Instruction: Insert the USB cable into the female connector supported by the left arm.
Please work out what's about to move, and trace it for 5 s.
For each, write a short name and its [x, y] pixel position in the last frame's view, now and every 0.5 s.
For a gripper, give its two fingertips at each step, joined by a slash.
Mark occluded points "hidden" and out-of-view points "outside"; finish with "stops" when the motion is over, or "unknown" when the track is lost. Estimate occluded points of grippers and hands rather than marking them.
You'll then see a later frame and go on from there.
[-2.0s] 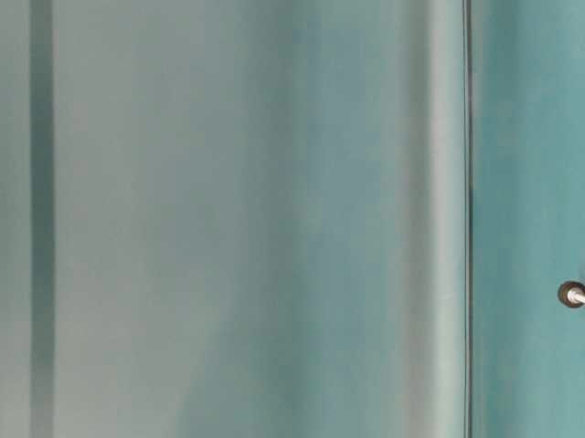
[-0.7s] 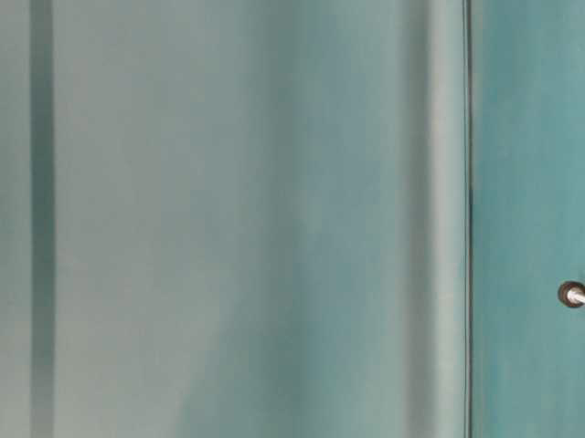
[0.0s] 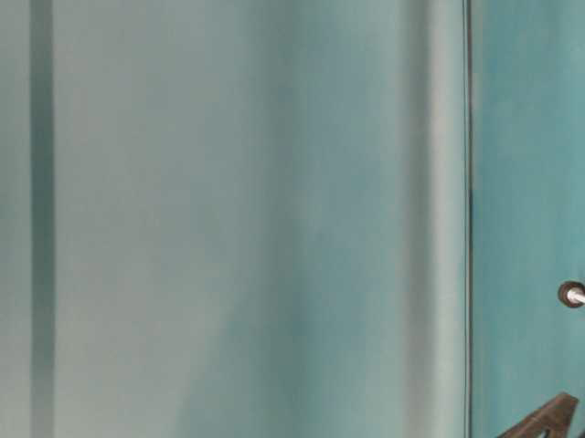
left gripper: [569, 397]/[583, 435] [569, 372]/[583, 404] [569, 370]/[583, 404] [574, 373]/[583, 413] [582, 376]/[583, 432] outside outside outside outside outside outside
right gripper: outside outside outside outside outside outside outside [582, 54]/[583, 42] [574, 77]/[582, 67] outside outside

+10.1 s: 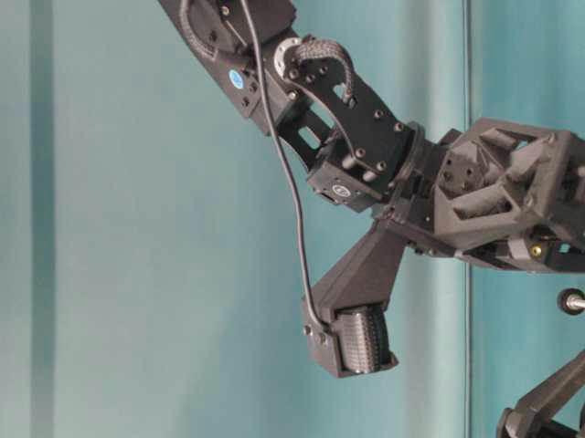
black vise with screw knob: [572, 302] [572, 297] [573, 294] [573, 290] stops
right gripper: outside outside outside outside [564, 153]/[578, 134] [466, 76]/[495, 57] outside outside outside outside outside

